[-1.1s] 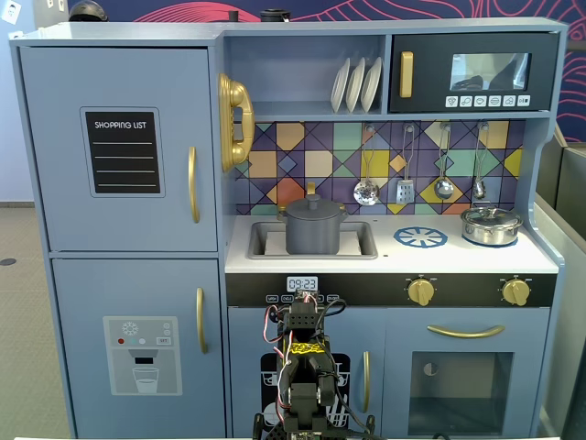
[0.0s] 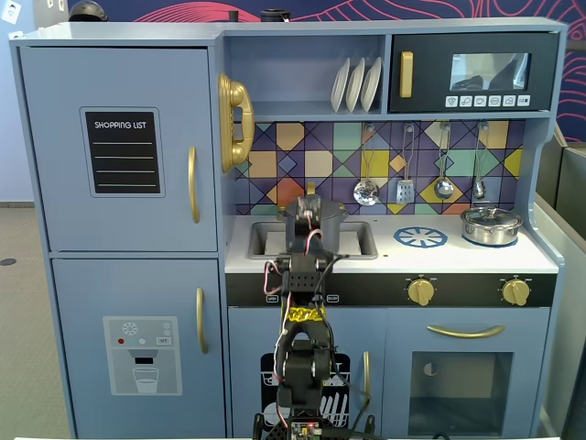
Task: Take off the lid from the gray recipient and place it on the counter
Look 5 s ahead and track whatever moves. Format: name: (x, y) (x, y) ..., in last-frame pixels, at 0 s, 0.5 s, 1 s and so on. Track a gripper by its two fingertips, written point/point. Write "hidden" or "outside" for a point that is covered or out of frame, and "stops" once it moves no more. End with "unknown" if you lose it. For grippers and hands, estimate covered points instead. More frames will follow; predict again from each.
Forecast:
gray pot lid: (313, 207) (313, 207) (313, 207) (313, 207) (313, 206) (340, 209) (384, 216) (405, 241) (407, 247) stops
black robot gripper: (305, 237)/(313, 237) (304, 211)/(322, 209) (307, 203)/(326, 200) (308, 202)/(322, 199) (307, 199)/(318, 198) (334, 201)/(345, 200) (380, 208)/(391, 207) (401, 232)/(411, 232) (403, 238)/(416, 239) (403, 229)/(422, 232) (352, 238)/(371, 240)

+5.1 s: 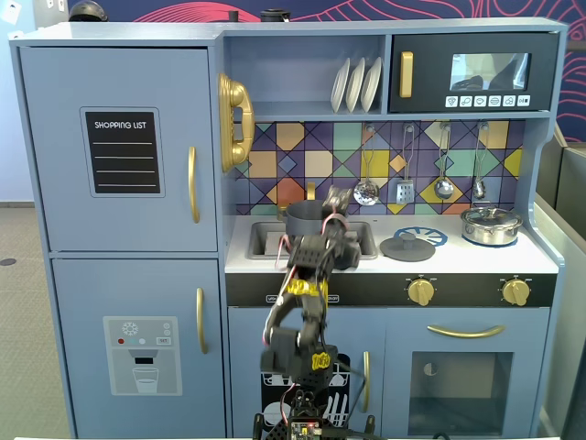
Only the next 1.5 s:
black robot gripper: (339, 241)/(358, 242) (311, 316)/(319, 316) (305, 338)/(310, 338) (304, 335)/(309, 335)

